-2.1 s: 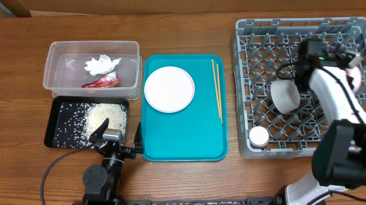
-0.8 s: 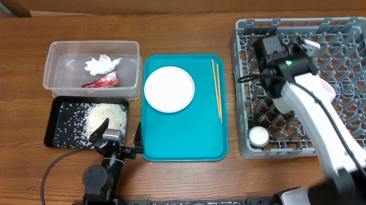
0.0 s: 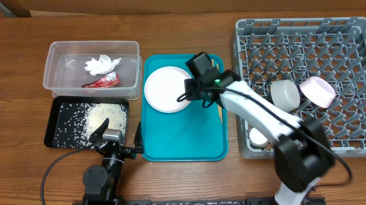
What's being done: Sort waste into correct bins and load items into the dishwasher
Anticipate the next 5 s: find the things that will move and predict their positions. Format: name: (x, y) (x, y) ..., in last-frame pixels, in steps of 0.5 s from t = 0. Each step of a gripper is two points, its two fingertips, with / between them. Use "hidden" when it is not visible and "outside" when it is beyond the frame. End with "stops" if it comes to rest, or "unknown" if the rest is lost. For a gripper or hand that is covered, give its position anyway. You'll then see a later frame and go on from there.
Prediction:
pale pink plate: (169, 89) (167, 102) (192, 62) (254, 36) (293, 34) (297, 35) (293, 34) (293, 36) (289, 47) (287, 52) (287, 52)
robot's right gripper: (188, 91)/(202, 89) (193, 97)/(193, 97) (223, 65)/(223, 65) (305, 45)/(306, 45) (313, 49)/(313, 49) (313, 46)/(313, 46) (310, 43)/(310, 43) (316, 38)/(316, 38) (289, 48)/(313, 48) (214, 72)/(230, 67) (203, 83)/(211, 81)

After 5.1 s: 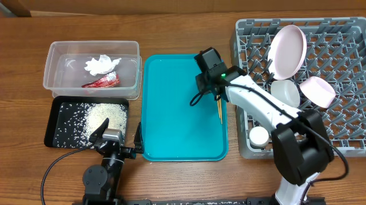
wooden chopstick: (216, 89) (208, 95) (210, 91) (246, 55) hidden hidden hidden hidden hidden hidden hidden
wooden chopstick: (220, 94) (220, 94) (220, 94) (220, 94) (220, 94) (220, 94) (217, 95) (212, 94) (232, 71) (252, 73) hidden
robot's right gripper: (206, 82)/(214, 80) (213, 91)/(214, 91) (202, 93)/(202, 93) (249, 62)/(249, 62) (222, 72)/(233, 70) (210, 82)/(220, 80) (214, 91)/(219, 90) (213, 97)/(214, 97) (231, 56)/(231, 56) (246, 66)/(255, 65) (232, 54)/(249, 51)

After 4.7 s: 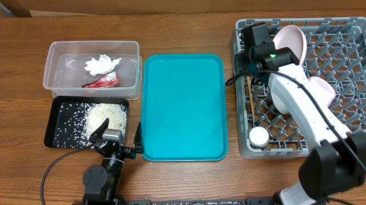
robot's right gripper: (240, 64)/(255, 62) (226, 63)/(245, 58) (216, 85)/(252, 68) (215, 91)/(250, 75) (280, 80)/(327, 70) (268, 110)/(304, 104) (258, 119)/(289, 112) (255, 117)/(286, 110) stops

